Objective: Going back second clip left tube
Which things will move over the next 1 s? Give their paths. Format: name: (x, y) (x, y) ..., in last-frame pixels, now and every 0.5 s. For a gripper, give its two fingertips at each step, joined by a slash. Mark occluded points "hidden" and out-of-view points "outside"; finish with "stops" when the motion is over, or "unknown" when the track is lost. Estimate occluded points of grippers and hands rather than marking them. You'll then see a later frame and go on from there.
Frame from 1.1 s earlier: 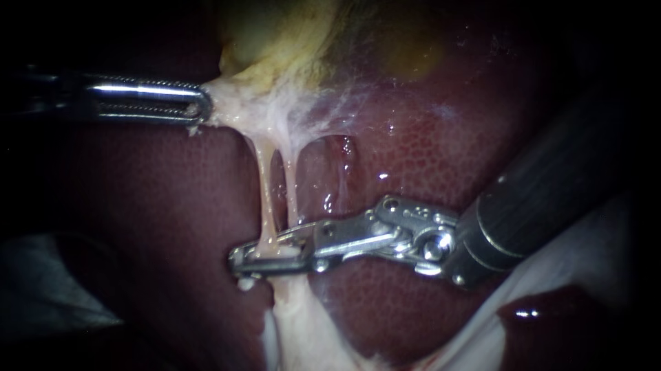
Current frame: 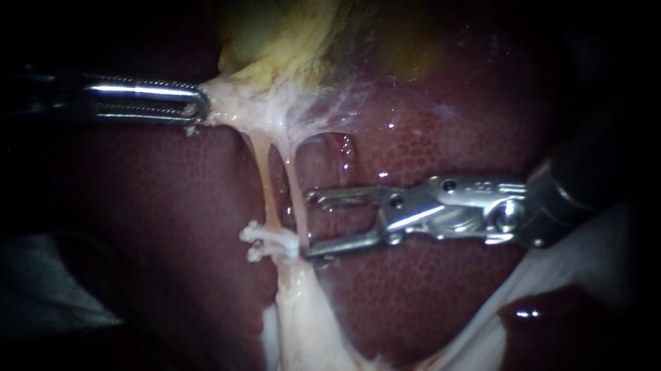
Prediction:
white surgical clip: (271, 238) (271, 239) (283, 248)
white surgical clip: (271, 249) (271, 250) (282, 262)
left gripper: (209, 101)/(208, 112) (210, 102)/(209, 114) (234, 122)/(233, 133)
right gripper: (308, 195)/(304, 254) (378, 182)/(374, 243) (413, 176)/(411, 240)

